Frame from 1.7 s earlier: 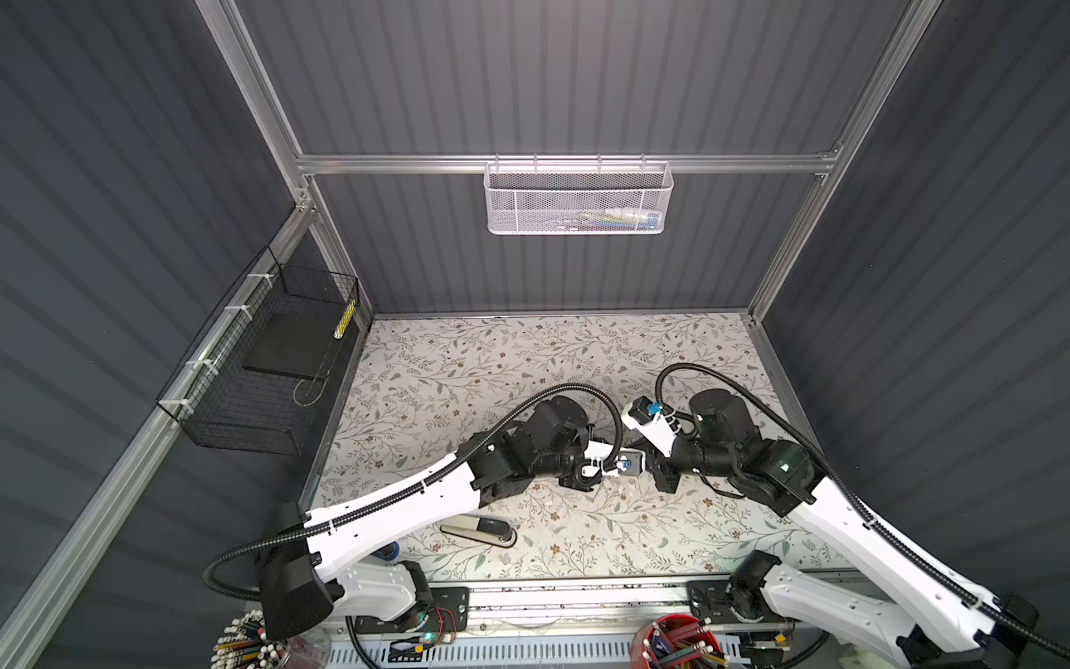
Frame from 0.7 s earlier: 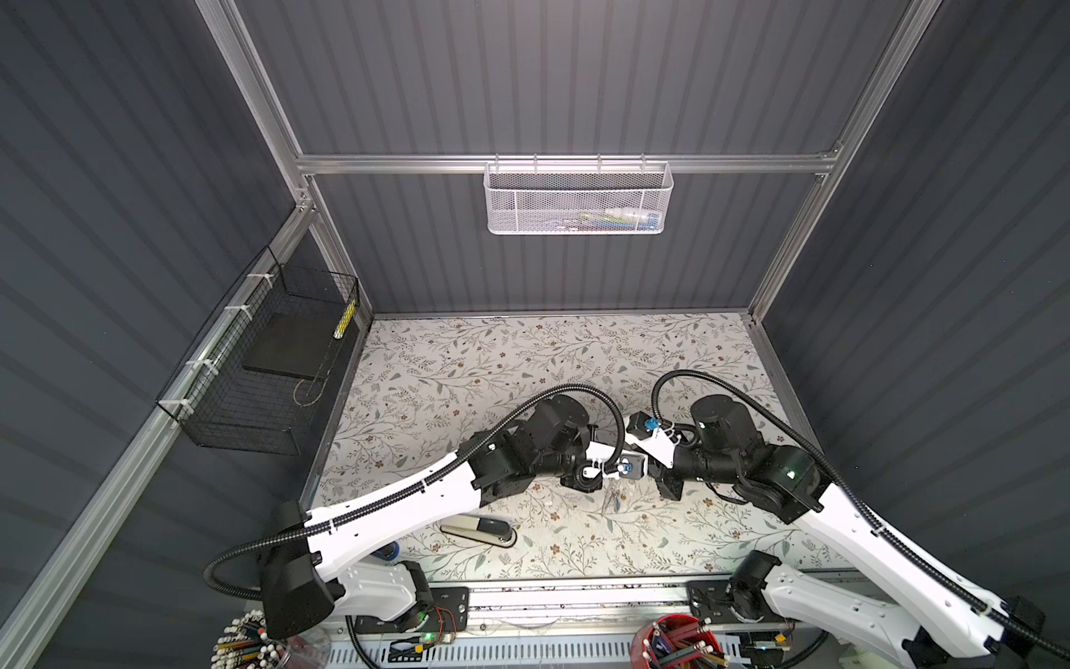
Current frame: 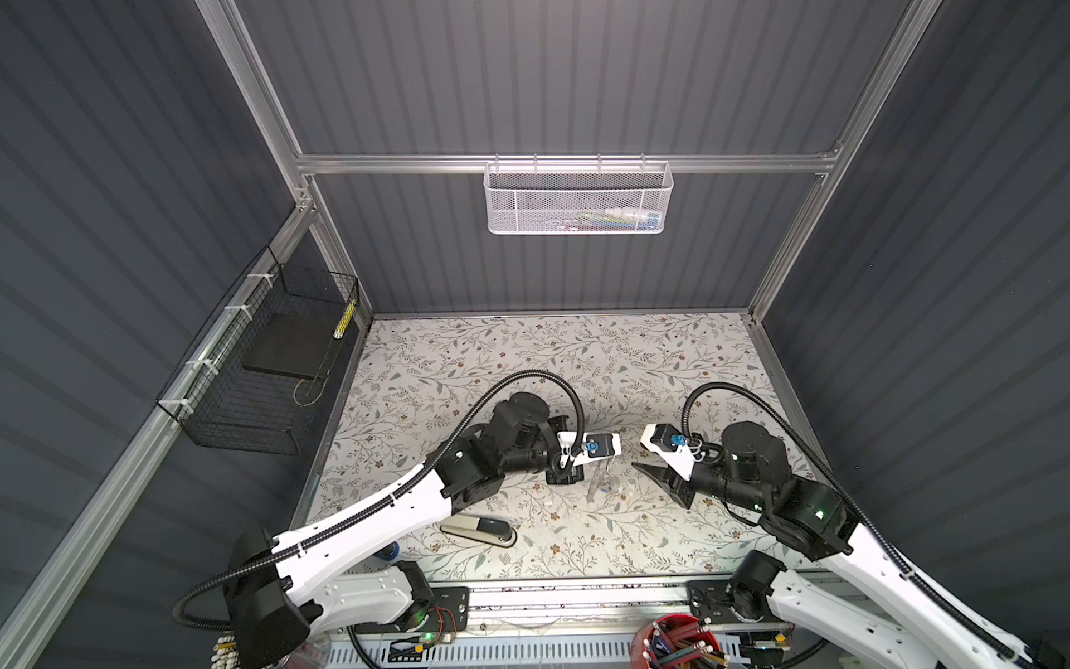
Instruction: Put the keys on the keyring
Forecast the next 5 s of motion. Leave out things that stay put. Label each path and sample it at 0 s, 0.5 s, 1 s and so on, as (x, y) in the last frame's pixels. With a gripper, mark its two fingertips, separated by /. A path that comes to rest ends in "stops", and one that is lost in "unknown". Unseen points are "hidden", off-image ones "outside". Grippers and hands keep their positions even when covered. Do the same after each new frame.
large flat metal keyring: (599, 475) (603, 465) (608, 457) (606, 457) (607, 453) (620, 460) (621, 475) (607, 473) (617, 483) (624, 490) (619, 482)
key with blue tag: (609, 487) (613, 477) (610, 476) (584, 478) (580, 475) (619, 473) (618, 478) (587, 486) (611, 499) (624, 507) (602, 500)
small key with teal tag: hidden hidden hidden hidden (622, 420) (624, 433) (625, 446) (624, 447) hidden hidden hidden
robot's left gripper: (605, 447)/(605, 447) (612, 434)/(612, 435) (611, 429)/(611, 429) (611, 423)/(612, 424) (614, 420)/(614, 421) (618, 433)/(618, 434) (620, 444)/(620, 445) (623, 443)/(623, 444) (618, 415)/(622, 434) (620, 433)/(620, 451) (625, 438)/(624, 456)
robot's right gripper: (633, 463)/(641, 446) (615, 451)/(623, 436) (618, 437)/(619, 434) (620, 435)/(620, 435) (615, 453)/(622, 436) (637, 447)/(642, 432) (629, 442)/(632, 432) (625, 444)/(626, 441) (629, 454)/(629, 454) stops

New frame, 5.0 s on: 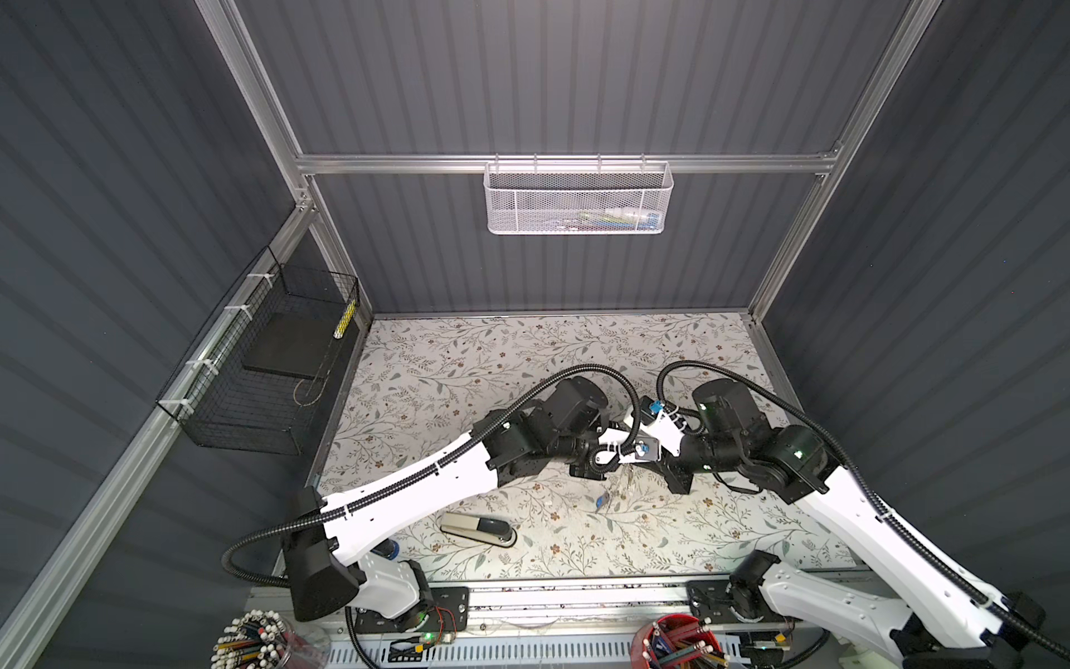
large flat metal keyring: (619, 482) (616, 481) (619, 481) (622, 472) (618, 457) (614, 452) (618, 447) (609, 447) (604, 443) (599, 462) (605, 472)
key with blue tag: (602, 500) (608, 493) (621, 494) (628, 490) (620, 473) hidden (599, 467) hidden hidden (585, 467) (576, 477)
small key with teal tag: hidden hidden hidden hidden hidden hidden (629, 418) hidden hidden (623, 440) (623, 447)
robot's left gripper: (625, 438)/(624, 456) (629, 441)/(629, 450) (634, 448)/(634, 449) (624, 444)/(624, 444) (624, 425)/(624, 426) (625, 419)/(625, 419) (625, 413)/(625, 414) (623, 414)/(623, 414) (618, 413)/(618, 413) (618, 436)/(618, 436) (619, 441)/(619, 441)
robot's right gripper: (631, 460)/(631, 459) (631, 458)/(631, 458) (636, 454)/(636, 454) (645, 452)/(655, 435) (633, 448)/(642, 432) (622, 445)/(631, 426) (627, 423)/(628, 422) (618, 428)/(618, 427) (611, 437)/(619, 422) (634, 442)/(643, 424) (624, 441)/(627, 433)

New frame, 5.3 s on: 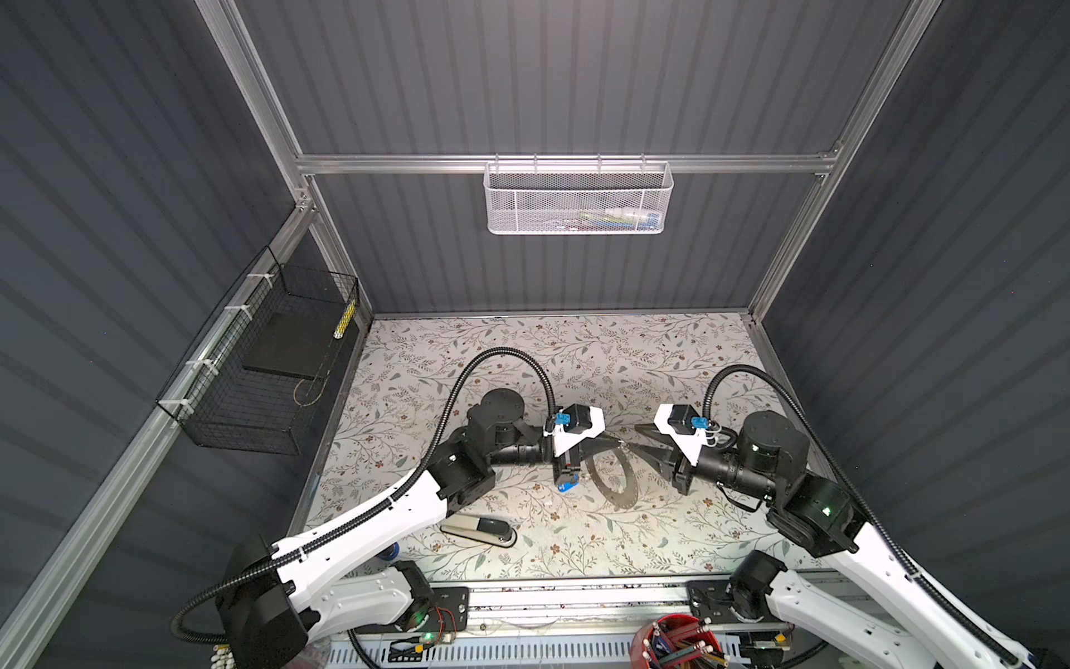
key with blue tag: (568, 485) (581, 493) hidden (630, 483) hidden hidden hidden (594, 488) hidden hidden hidden
robot's left gripper: (618, 441)/(618, 441) (619, 438)/(619, 438) (620, 440)/(620, 440) (613, 411)/(618, 437) (612, 429)/(613, 449) (616, 435)/(616, 450) (621, 434)/(621, 450) (624, 439)/(624, 446) (627, 447)/(627, 448) (612, 442)/(612, 443) (614, 422)/(614, 422)
robot's right gripper: (628, 445)/(635, 428) (623, 453)/(628, 440) (624, 444)/(625, 441) (625, 448)/(625, 448) (630, 448)/(630, 448) (629, 451)/(629, 451) (628, 450)/(628, 450) (627, 449)/(627, 449) (630, 451)/(630, 451) (635, 453)/(643, 433) (626, 448)/(635, 428)

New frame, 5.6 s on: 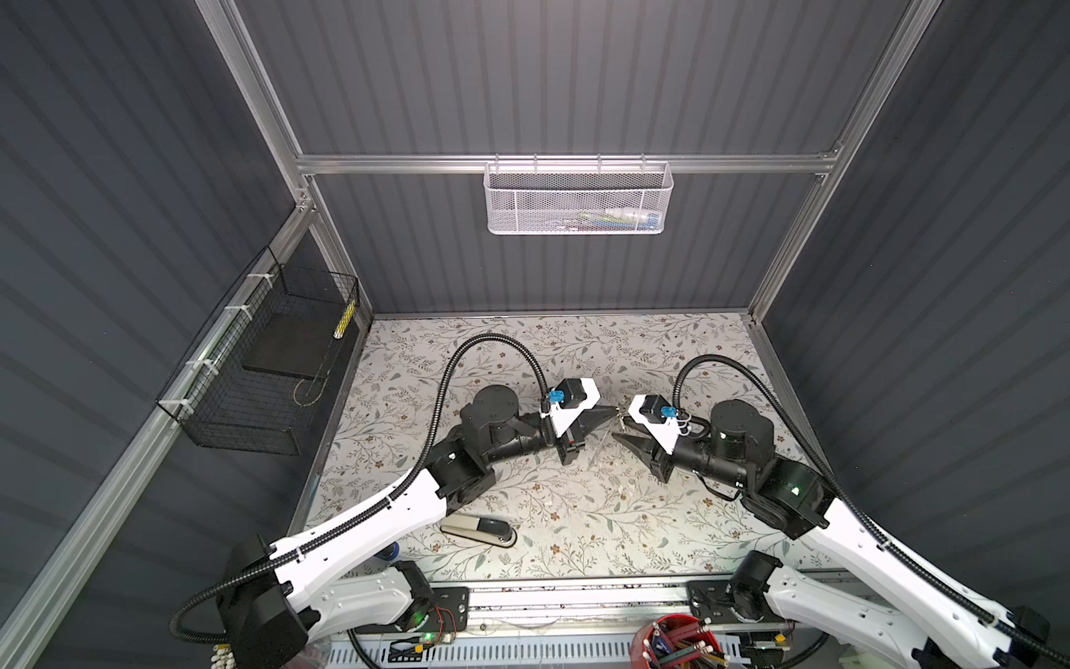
large flat metal keyring: (605, 443) (605, 445) (605, 446) (609, 449) (604, 451) (594, 440) (558, 420) (557, 433) (573, 440) stops
key with blue tag: hidden hidden hidden (619, 464) (587, 490) hidden (585, 445) (537, 442) stops
small key with teal tag: (622, 420) (621, 418) (619, 417) (621, 417) (619, 419) (619, 420) hidden hidden hidden (620, 442) (620, 442)
robot's left gripper: (617, 411)/(617, 411) (617, 410)/(617, 410) (617, 413)/(617, 413) (617, 413)/(617, 413) (613, 418)/(613, 419) (601, 411)/(607, 424) (488, 360)/(527, 380) (471, 386)/(509, 402) (468, 391)/(507, 406) (444, 396)/(484, 407) (426, 412)/(465, 415)
robot's right gripper: (613, 434)/(620, 420) (616, 422)/(617, 421) (610, 428)/(610, 427) (621, 421)/(621, 420) (625, 424)/(625, 423) (611, 419)/(612, 418) (564, 403)/(565, 402) (594, 417)/(594, 416) (620, 438)/(622, 435) (643, 440)/(662, 417) (673, 421)/(711, 412)

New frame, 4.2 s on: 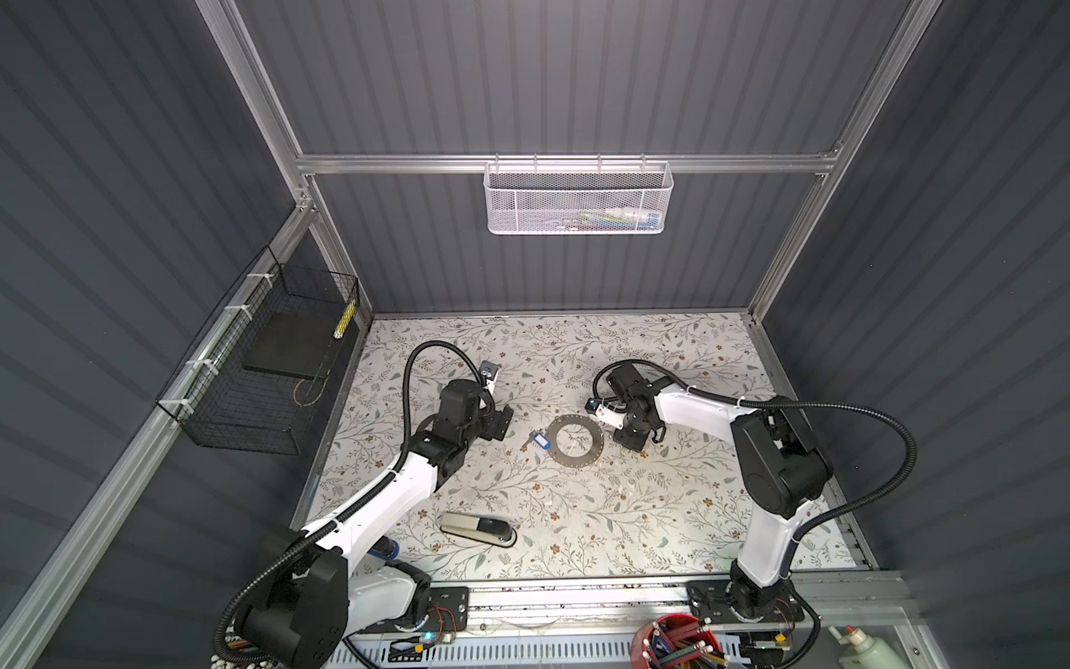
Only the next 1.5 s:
robot's left gripper: (464, 391)/(504, 406) (423, 402)/(464, 406) (427, 417)/(466, 419) (420, 404)/(459, 404)
robot's right gripper: (625, 444)/(630, 432) (661, 422)/(692, 405) (687, 402)/(726, 399) (686, 400)/(724, 398)

